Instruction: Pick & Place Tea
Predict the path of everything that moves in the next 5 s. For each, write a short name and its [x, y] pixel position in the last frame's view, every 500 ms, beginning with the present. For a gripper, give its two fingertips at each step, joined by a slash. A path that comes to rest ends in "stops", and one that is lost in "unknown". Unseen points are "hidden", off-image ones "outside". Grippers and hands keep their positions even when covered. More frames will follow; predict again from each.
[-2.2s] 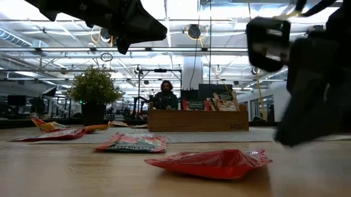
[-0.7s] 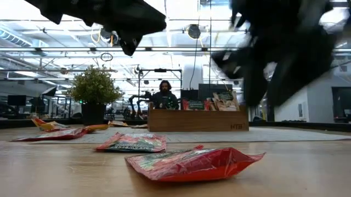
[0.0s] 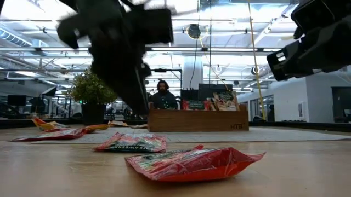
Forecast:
red strawberry tea packet: [133, 143] [137, 144] [140, 145] [144, 147] [144, 147] [158, 146] [155, 142] [152, 139] [153, 134] [171, 120] [189, 106]
red strawberry tea packet: [193, 164] [195, 164] [197, 164] [199, 164] [199, 164] [217, 167] [232, 171] [248, 174] [261, 176] stops
robot's left gripper: [148, 118]/[145, 117] [136, 136]/[122, 130] [140, 149]/[130, 147] [157, 107]/[146, 103] [169, 103]/[130, 122] [177, 137]/[129, 163] [163, 181]/[131, 191] [166, 183]/[164, 184] [191, 93]/[191, 93] [210, 46]/[210, 46] [194, 66]/[194, 66]
robot's right gripper: [294, 65]/[282, 69] [298, 72]/[286, 75] [298, 70]/[285, 74] [299, 72]/[286, 75] [299, 75]/[287, 78] [299, 74]/[286, 78] [301, 78]/[288, 81] stops

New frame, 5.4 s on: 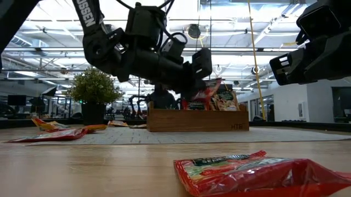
red strawberry tea packet: [204, 94] [202, 97] [201, 100] [201, 103] [201, 106] stops
robot's left gripper: [207, 84]/[207, 84] [202, 86]/[202, 86] [199, 92]/[199, 92] [201, 95]/[202, 94] [212, 70]/[219, 69] [213, 77]/[213, 77] [204, 92]/[207, 91] [206, 95]/[209, 96] [206, 96]/[208, 95] [204, 98]/[206, 97] [204, 104]/[206, 104]
robot's right gripper: [299, 76]/[287, 79] [299, 76]/[287, 79] [299, 76]/[287, 79] [299, 76]/[287, 79] [301, 78]/[288, 81] [301, 79]/[288, 82] [302, 79]/[289, 82] [303, 82]/[290, 85] stops

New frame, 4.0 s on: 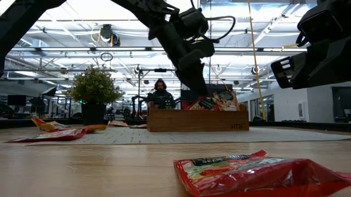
red strawberry tea packet: [201, 106] [201, 106] [201, 107] [201, 106] [202, 105] [204, 89] [208, 91] [204, 97] [199, 104] [196, 110] [195, 112]
robot's left gripper: [206, 96]/[208, 95] [204, 98]/[206, 97] [204, 104]/[206, 104] [206, 107]/[207, 107] [207, 105]/[207, 105] [208, 78]/[208, 78] [215, 83]/[215, 83] [204, 88]/[204, 88] [197, 99]/[197, 99] [194, 100]/[196, 100] [194, 58]/[197, 52]

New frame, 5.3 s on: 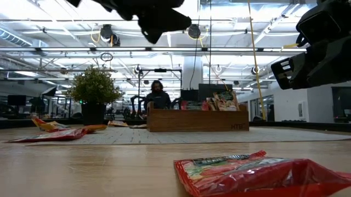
red strawberry tea packet: [261, 176] [261, 176] [208, 177] [102, 156] [78, 151] [78, 151] [78, 151] [78, 151] [80, 146] [111, 93] [202, 70]
robot's left gripper: [193, 23]/[186, 2] [260, 98]/[260, 93] outside [115, 114]/[115, 114] [144, 90]/[145, 66] [114, 85]/[111, 84] [111, 122]/[110, 122] [112, 129]/[101, 125] [97, 174]/[85, 192] [117, 103]/[115, 103] [206, 74]/[206, 76]
robot's right gripper: [303, 82]/[290, 86] [299, 72]/[287, 76] stops

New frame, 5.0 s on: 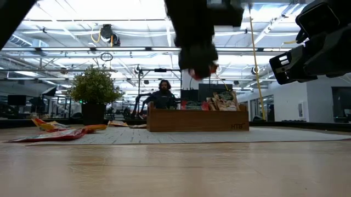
red strawberry tea packet: [202, 70] [200, 82] [198, 94] [196, 106] [196, 106] [194, 107] [191, 106] [193, 104] [194, 108] [191, 109] [189, 109]
wooden tea box: [198, 119] [198, 119] [198, 119] [198, 119] [198, 119] [198, 119] [197, 119] [196, 119] [196, 119] [193, 119] [191, 119]
robot's left gripper: [206, 74]/[206, 76] [203, 98]/[204, 101] [202, 95]/[206, 103] [208, 84]/[212, 91] [202, 101]/[202, 101] [210, 111]/[210, 111] [201, 121]/[202, 122] [205, 106]/[205, 107] [207, 100]/[207, 101] [202, 117]/[202, 117] [199, 126]/[199, 126]
robot's right gripper: [299, 71]/[286, 75] [301, 77]/[288, 80] [302, 79]/[289, 83] [302, 79]/[289, 83] [302, 80]/[289, 83] [303, 82]/[290, 86] stops

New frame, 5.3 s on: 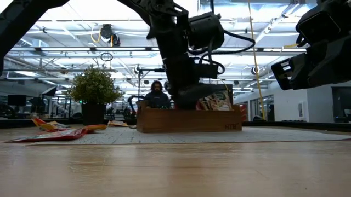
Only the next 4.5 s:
robot's left gripper: [194, 121]/[194, 121] [195, 113]/[195, 114] [200, 98]/[201, 99] [130, 79]/[131, 80] [1, 79]/outside outside outside outside outside [157, 82]/[158, 82]
robot's right gripper: [303, 83]/[290, 86] [303, 83]/[290, 86] [303, 82]/[290, 86] [304, 84]/[292, 88] [304, 83]/[291, 87] [298, 69]/[286, 74] stops

